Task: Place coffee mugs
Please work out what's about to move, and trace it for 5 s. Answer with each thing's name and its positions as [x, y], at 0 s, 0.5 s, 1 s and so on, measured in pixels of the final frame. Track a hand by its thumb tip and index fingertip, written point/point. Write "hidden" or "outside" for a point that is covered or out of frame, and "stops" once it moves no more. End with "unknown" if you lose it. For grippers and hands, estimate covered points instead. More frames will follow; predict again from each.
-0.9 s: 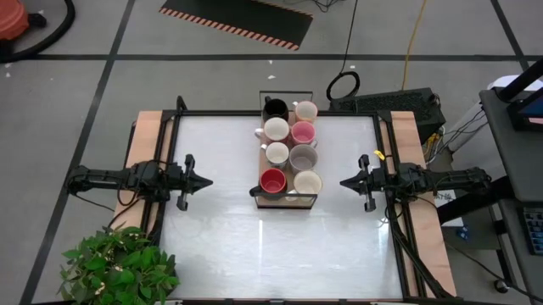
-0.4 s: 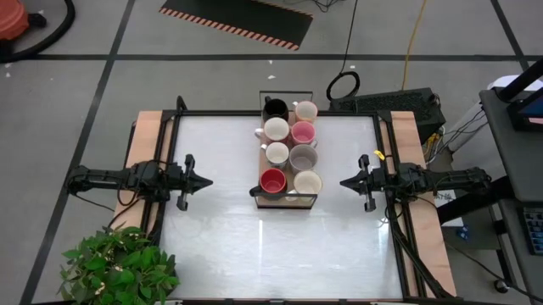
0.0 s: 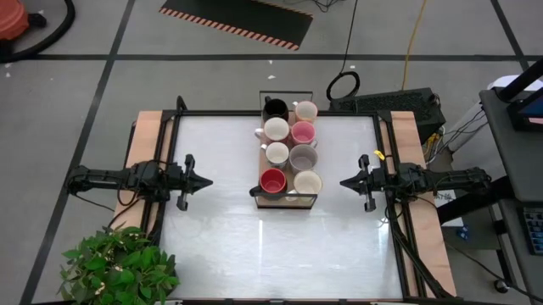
human hand: outside outside [539, 265]/[512, 261] [534, 261]/[512, 264] stops

